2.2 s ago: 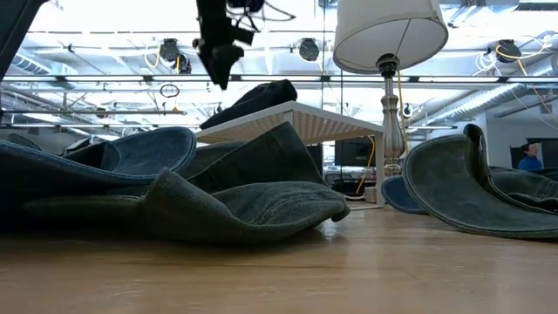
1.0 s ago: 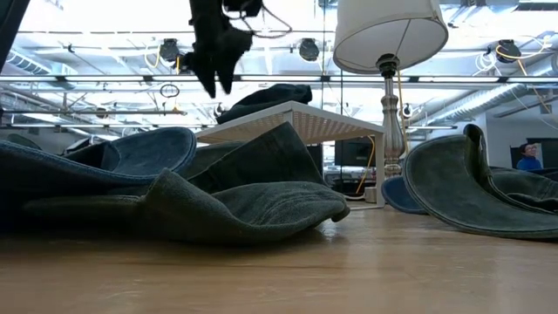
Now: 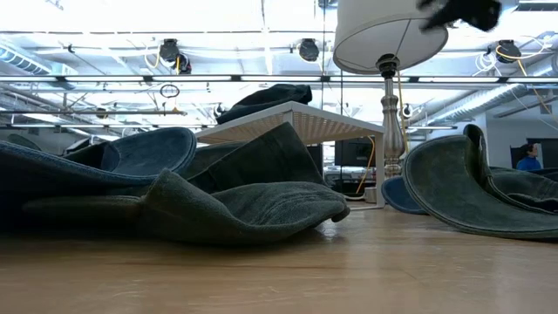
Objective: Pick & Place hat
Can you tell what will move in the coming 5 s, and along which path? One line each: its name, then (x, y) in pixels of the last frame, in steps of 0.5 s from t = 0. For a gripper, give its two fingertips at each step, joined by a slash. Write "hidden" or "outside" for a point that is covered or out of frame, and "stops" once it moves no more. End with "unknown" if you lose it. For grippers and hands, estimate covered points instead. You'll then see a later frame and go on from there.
navy blue baseball cap: (466, 188) (466, 188) (466, 188) (466, 188) (466, 188) (470, 184) (499, 162) (509, 136) (507, 108) (506, 80) (414, 24)
dark green baseball cap: (487, 188) (487, 188) (487, 188) (486, 188) (484, 189) (483, 189) (488, 172) (486, 173) (478, 186) (471, 199) (471, 199)
robot's right gripper: (419, 5)/(424, 26) (519, 62)/(500, 74) (556, 92)/(517, 98) outside/(522, 145) (556, 170)/(521, 167) (552, 191)/(522, 188) (540, 151)/(539, 151) outside outside outside outside

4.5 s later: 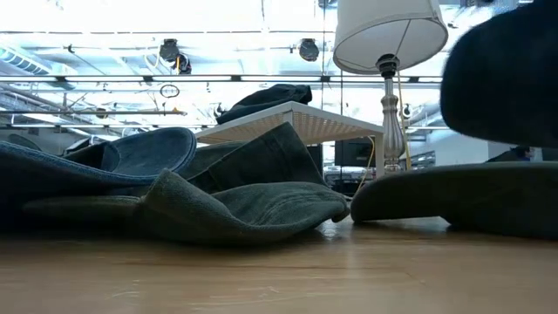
navy blue baseball cap: (506, 80) (414, 24) hidden hidden hidden hidden hidden hidden hidden (252, 3) (211, 10)

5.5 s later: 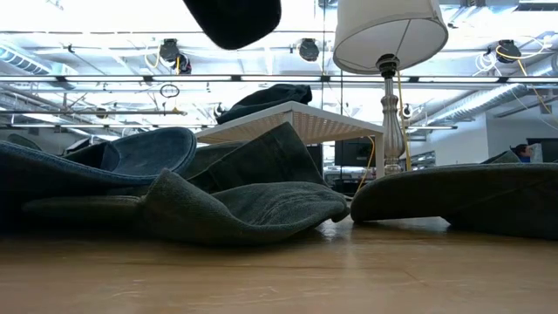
navy blue baseball cap: (234, 16) (205, 21) (228, 16) (260, 30) (269, 42) (262, 50) (250, 56) (238, 62) (243, 68) (252, 74) (262, 80)
robot's left gripper: outside outside outside outside outside (261, 9)/(265, 9) (255, 16)/(260, 18) (228, 23)/(232, 24) (237, 20)/(241, 20) (248, 39)/(252, 39) (258, 58)/(263, 57)

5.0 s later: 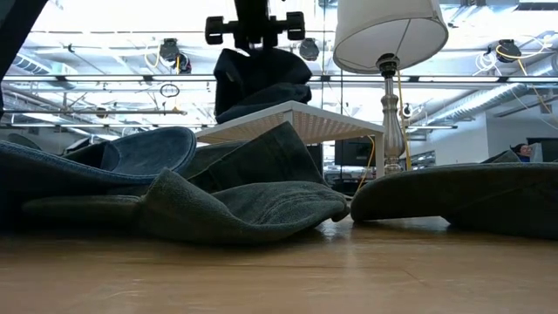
robot's left gripper: (258, 58)/(263, 57) (263, 70)/(289, 64) (266, 50)/(292, 42) (233, 40)/(251, 32) (203, 65)/(217, 59) (203, 81)/(215, 71) (206, 91)/(214, 72) (207, 115)/(214, 95) (220, 115)/(226, 96) (223, 113)/(228, 93) (226, 109)/(231, 89)

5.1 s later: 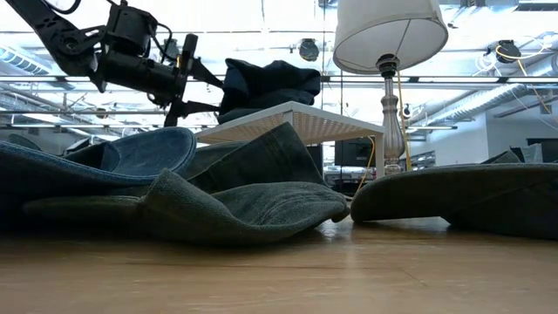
black baseball cap: (266, 106) (266, 108) (264, 111) (264, 112) (264, 112) (264, 112) (264, 112) (264, 112) (264, 112) (257, 113) (249, 115)
navy blue baseball cap: (271, 85) (274, 88) (273, 87) (277, 92) (278, 93) (277, 92) (277, 92) (276, 92) (279, 84) (279, 79) (279, 75)
robot's left gripper: (227, 108)/(231, 89) (227, 104)/(228, 98) (229, 85)/(229, 84) (230, 91)/(230, 91) (230, 91)/(230, 91) (231, 88)/(231, 88) (232, 88)/(232, 88) (232, 85)/(232, 85) (232, 81)/(232, 81) (228, 70)/(228, 70) (220, 63)/(220, 63)
robot's right gripper: outside outside outside outside outside (279, 19)/(287, 11) (291, 92)/(294, 78) (290, 104)/(292, 92) (286, 69)/(286, 67) (280, 45)/(280, 43) (281, 40)/(281, 38)

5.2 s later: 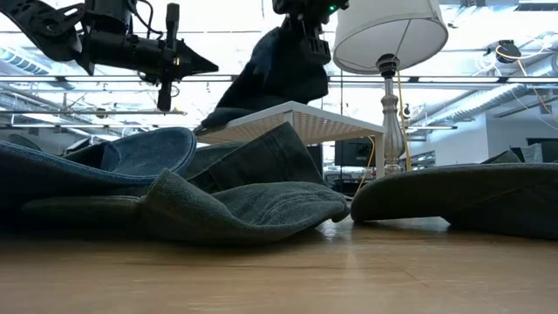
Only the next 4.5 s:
black baseball cap: (246, 115) (246, 114) (247, 113) (255, 111) (267, 109) stops
navy blue baseball cap: (279, 73) (283, 69) (287, 65) (284, 54) (282, 52) (274, 55) (265, 59) (245, 61) (250, 53) (277, 62)
robot's left gripper: (220, 68)/(220, 68) (217, 89)/(217, 89) (208, 116)/(208, 116) (224, 110)/(224, 110) (237, 111)/(237, 111) (243, 81)/(243, 80) (222, 69)/(222, 67) (211, 49)/(212, 43) (204, 44)/(205, 38) (205, 33)/(205, 26)
robot's right gripper: (282, 37)/(282, 35) (283, 41)/(283, 39) (286, 33)/(286, 32) (279, 12)/(279, 11) (278, 10)/(278, 9) (275, 10)/(275, 9) (262, 28)/(262, 26) (261, 43)/(261, 42) (270, 25)/(270, 23) (270, 29)/(270, 27)

